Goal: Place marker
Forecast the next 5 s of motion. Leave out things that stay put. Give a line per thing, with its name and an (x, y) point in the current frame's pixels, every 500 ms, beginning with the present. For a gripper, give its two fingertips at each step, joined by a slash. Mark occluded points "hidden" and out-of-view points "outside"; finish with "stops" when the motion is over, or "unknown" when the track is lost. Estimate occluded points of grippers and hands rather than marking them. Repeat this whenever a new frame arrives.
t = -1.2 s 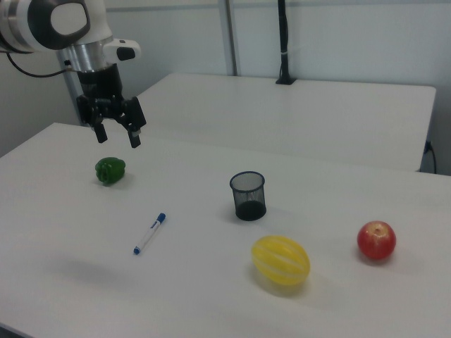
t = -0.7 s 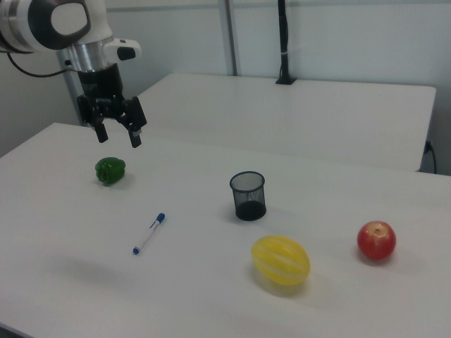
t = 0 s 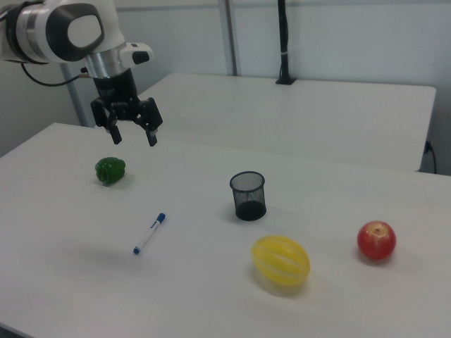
blue and white marker: (149, 233) (149, 233) (149, 233) (149, 233) (149, 233) (150, 231) (150, 228) (133, 189) (159, 169) (196, 155) (234, 142)
gripper: (154, 144)/(121, 143) (162, 159)/(132, 156) (173, 199)/(145, 194) (176, 221)/(149, 216) (172, 226)/(150, 223) (164, 227)/(159, 226) (163, 221)/(158, 221) (145, 180)/(140, 180) (163, 168)/(158, 167) (219, 144)/(214, 143) (249, 126)/(244, 125)

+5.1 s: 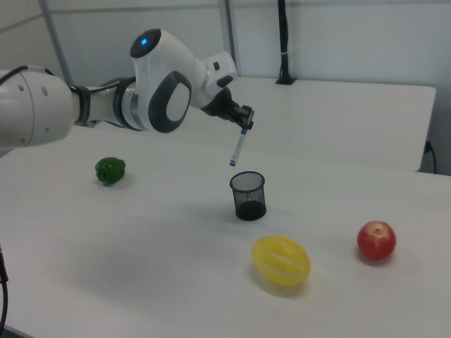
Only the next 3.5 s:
blue and white marker: (242, 139) (244, 156) (247, 174) (249, 191) stops
gripper: (251, 126)/(246, 125) (259, 147)/(254, 146) (259, 156)/(255, 155) (264, 157)/(248, 153) (267, 155)/(241, 149) (233, 141)/(207, 138) (177, 141)/(150, 139) (143, 144)/(115, 142)

